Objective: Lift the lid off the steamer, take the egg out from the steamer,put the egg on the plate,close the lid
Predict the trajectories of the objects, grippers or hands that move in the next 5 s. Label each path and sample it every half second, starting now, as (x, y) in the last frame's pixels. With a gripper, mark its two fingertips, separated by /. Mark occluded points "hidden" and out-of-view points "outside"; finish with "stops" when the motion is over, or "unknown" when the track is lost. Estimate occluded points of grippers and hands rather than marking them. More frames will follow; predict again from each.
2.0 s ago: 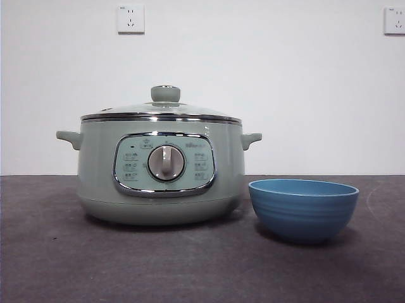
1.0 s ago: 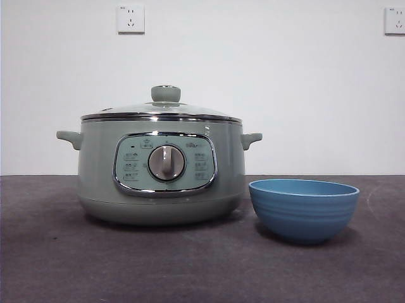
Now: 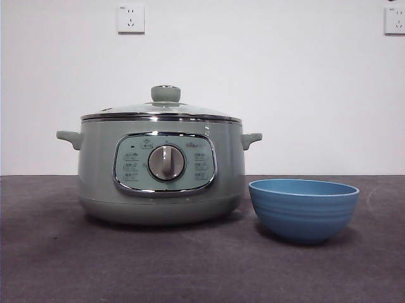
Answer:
glass lid with green knob: (161, 109) (161, 109) (161, 109) (161, 109) (161, 109) (161, 109) (161, 109) (161, 109) (161, 107) (156, 82) (127, 14)
left gripper: outside outside outside (143, 43)/(180, 24) (153, 88)/(191, 80) (153, 99)/(192, 96) (155, 103)/(190, 103) (158, 102)/(187, 102) (158, 98)/(187, 98) (157, 80)/(186, 80) outside

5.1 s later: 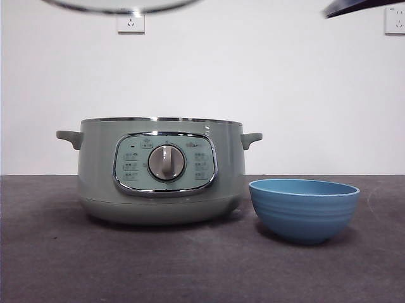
right gripper: (288, 0)/(324, 15) (179, 45)/(226, 74) (125, 122)/(175, 132) (132, 173)/(172, 177) (142, 177)/(169, 178) outside (286, 72)/(324, 73) (280, 156)/(315, 157) (273, 218)/(305, 219) (269, 217)/(300, 222) (261, 98)/(300, 110)

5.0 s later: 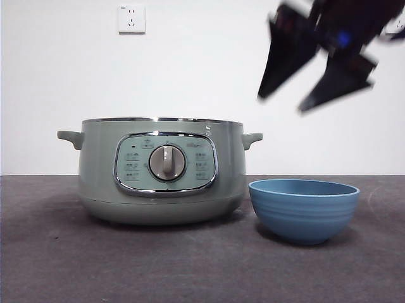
glass lid with green knob: hidden hidden (156, 68) (164, 94) (162, 105) stops
left gripper: outside outside (153, 49)/(185, 50) (160, 79)/(191, 79) (160, 94)/(190, 95) (159, 96)/(190, 97) (156, 98)/(189, 100) (145, 72)/(181, 67) (130, 29)/(169, 13) outside outside

